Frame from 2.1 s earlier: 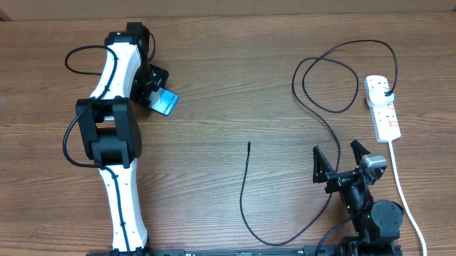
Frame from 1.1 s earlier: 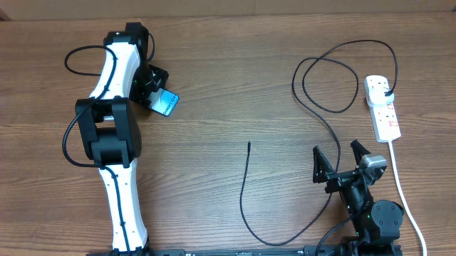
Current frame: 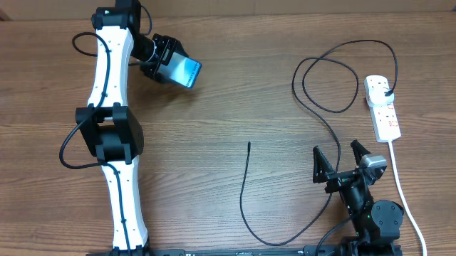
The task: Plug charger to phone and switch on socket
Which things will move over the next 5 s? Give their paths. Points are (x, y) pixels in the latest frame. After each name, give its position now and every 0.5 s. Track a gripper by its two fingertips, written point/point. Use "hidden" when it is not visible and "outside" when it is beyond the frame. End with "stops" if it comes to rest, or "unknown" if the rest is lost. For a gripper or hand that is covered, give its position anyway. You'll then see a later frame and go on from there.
blue-screen Galaxy phone: (176, 68) (190, 63) (201, 60) (208, 58) (209, 58) (211, 59) (210, 59) (210, 60) (209, 61) (211, 66) (216, 76)
robot's left gripper: (179, 79)/(188, 56) (198, 73)/(203, 47) (204, 68)/(207, 41) (209, 69)/(212, 42) (209, 69)/(212, 42) (210, 70)/(214, 42) (210, 70)/(214, 42) (209, 70)/(214, 42) (209, 70)/(213, 43) (204, 77)/(212, 51) (212, 88)/(225, 65)

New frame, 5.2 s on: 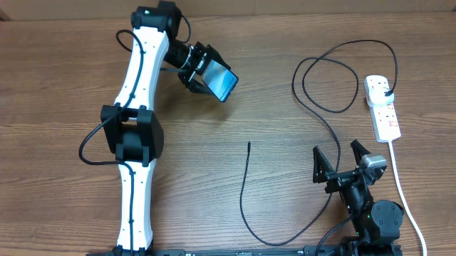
blue-screen Galaxy phone: (217, 79) (225, 86) (223, 86) (219, 87) (210, 90) (223, 100) (235, 106) (242, 107) (249, 111) (257, 116) (261, 119)
robot's left gripper: (216, 90)/(230, 69) (221, 97)/(236, 76) (220, 97)/(235, 77) (218, 98)/(233, 78) (204, 102)/(220, 84) (218, 110)/(232, 92) (233, 116)/(246, 98) (243, 117)/(256, 98) (251, 121)/(265, 103) (257, 125)/(271, 106) (260, 127)/(275, 109)
robot's right gripper: (317, 148)/(351, 142) (318, 147)/(353, 141) (328, 137)/(365, 130) (286, 112)/(305, 101) (275, 109)/(283, 118) (261, 112)/(274, 125) (263, 109)/(276, 126) (262, 106)/(274, 125) (262, 107)/(273, 124) (266, 111)/(274, 123) (269, 113)/(274, 120)

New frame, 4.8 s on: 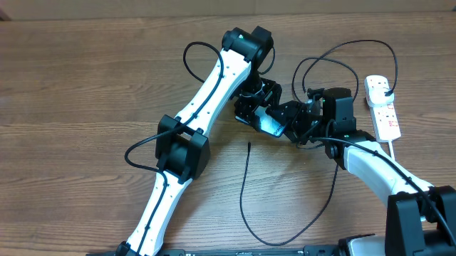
blue-screen Galaxy phone: (261, 119) (261, 119) (262, 118) (263, 118) (263, 118) (264, 118) (273, 112) (288, 99) (297, 83) (292, 78) (292, 72)
robot's left gripper: (260, 127)/(275, 108) (260, 127)/(275, 109) (261, 126)/(275, 107) (262, 127)/(275, 108) (262, 126)/(275, 108) (259, 130)/(278, 104) (240, 109)/(260, 81) (244, 72)/(260, 41) (266, 72)/(287, 45) (268, 72)/(287, 45) (271, 72)/(288, 47)
robot's right gripper: (268, 112)/(275, 122) (270, 114)/(273, 119) (271, 117)/(274, 120) (272, 118)/(273, 119) (272, 118)/(272, 119) (273, 119)/(273, 119) (283, 117)/(283, 117) (298, 94)/(298, 94) (304, 89)/(304, 89) (300, 78)/(300, 78) (300, 77)/(300, 77)

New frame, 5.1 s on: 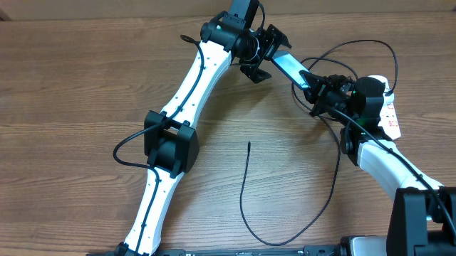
robot's left gripper: (271, 73)/(289, 45) (273, 76)/(291, 46) (274, 74)/(290, 48) (277, 71)/(289, 51) (278, 73)/(292, 53) (278, 73)/(290, 55) (276, 75)/(288, 58) (278, 75)/(289, 60) (279, 75)/(288, 61) stops

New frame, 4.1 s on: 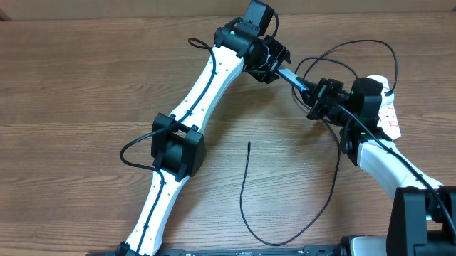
blue-screen Galaxy phone: (289, 76) (289, 76) (289, 76) (289, 76) (289, 76) (290, 75) (285, 74) (273, 72) (262, 70) (241, 74) (221, 77)
robot's left gripper: (279, 75)/(288, 61) (279, 73)/(287, 62) (281, 71)/(286, 64) (281, 70)/(285, 66) (282, 70)/(285, 66) (284, 68)/(285, 66) (283, 69)/(284, 67) (282, 68)/(283, 67) (264, 60)/(265, 59) (228, 62)/(228, 62) (234, 62)/(235, 62)
robot's right gripper: (296, 82)/(296, 82) (295, 82)/(295, 82) (295, 82)/(295, 82) (295, 82)/(295, 82) (296, 82)/(296, 82) (297, 81)/(297, 82) (297, 79)/(294, 85) (298, 71)/(287, 95) (299, 69)/(286, 97) (298, 71)/(287, 100) (291, 69)/(294, 87)

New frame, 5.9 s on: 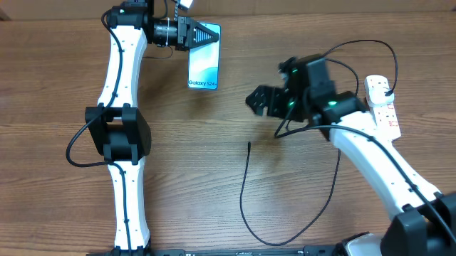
blue-screen Galaxy phone: (204, 56) (208, 56) (212, 56) (213, 55) (212, 53) stops
robot's left gripper: (218, 36)/(218, 36) (229, 38)/(229, 38) (226, 38)/(227, 38) (225, 36)/(225, 36) stops
robot's right gripper: (246, 105)/(273, 108) (240, 145)/(265, 145) (242, 151)/(265, 152) (245, 153)/(269, 154) (244, 155)/(267, 156) (240, 156)/(261, 157) (244, 156)/(262, 156) (240, 151)/(257, 152) (243, 152)/(255, 152) (244, 152)/(253, 152) (245, 153)/(251, 153)

